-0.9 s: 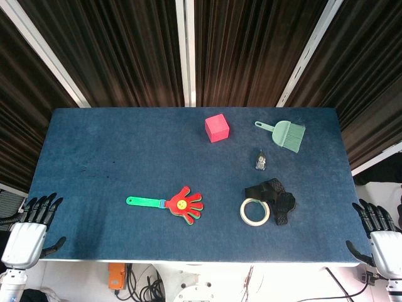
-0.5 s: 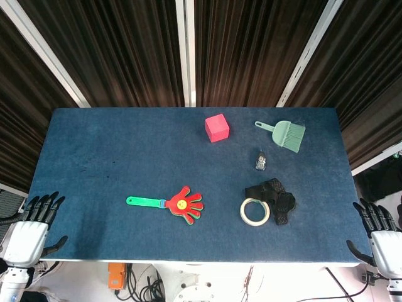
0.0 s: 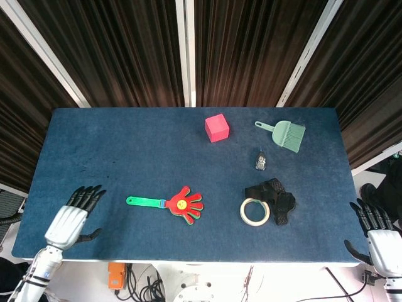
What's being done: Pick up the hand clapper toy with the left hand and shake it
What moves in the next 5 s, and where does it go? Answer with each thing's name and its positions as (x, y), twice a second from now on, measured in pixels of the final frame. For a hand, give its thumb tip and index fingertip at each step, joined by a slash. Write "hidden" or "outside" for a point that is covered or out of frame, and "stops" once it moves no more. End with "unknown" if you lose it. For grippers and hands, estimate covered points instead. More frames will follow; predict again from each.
hand clapper toy: (171, 204) (171, 204) (171, 204) (171, 204) (171, 200) (167, 194) (162, 189) (155, 195) (152, 191) (140, 180) (112, 157)
left robot hand: (101, 229)/(106, 190) (141, 217)/(148, 180) (156, 211)/(163, 186) (159, 210)/(165, 191) (160, 205)/(165, 191) (155, 201)/(160, 188) (150, 197)/(155, 184) (143, 199)/(154, 172) (141, 195)/(142, 182) (132, 187)/(135, 176) (116, 172)/(120, 163)
right robot hand: (345, 240)/(350, 202) (350, 240)/(356, 201) (354, 239)/(361, 201) (356, 239)/(363, 201) (358, 239)/(364, 201) (358, 240)/(364, 202) (357, 240)/(364, 202) (356, 240)/(362, 203) stops

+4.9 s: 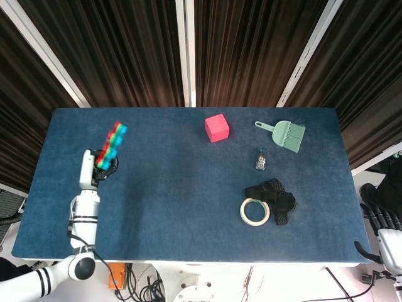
hand clapper toy: (108, 152) (127, 176) (131, 186) (93, 148) (113, 169) (106, 162) (99, 149) (118, 173) (127, 177) (136, 175) (137, 172)
left robot hand: (114, 169)/(117, 160) (125, 185)/(131, 175) (129, 190)/(135, 180) (112, 161)/(110, 152) (116, 175)/(118, 165) (113, 171)/(113, 161) (113, 162)/(111, 152) (118, 179)/(121, 170) (123, 185)/(123, 173) (140, 189)/(133, 165) (115, 197)/(111, 166)

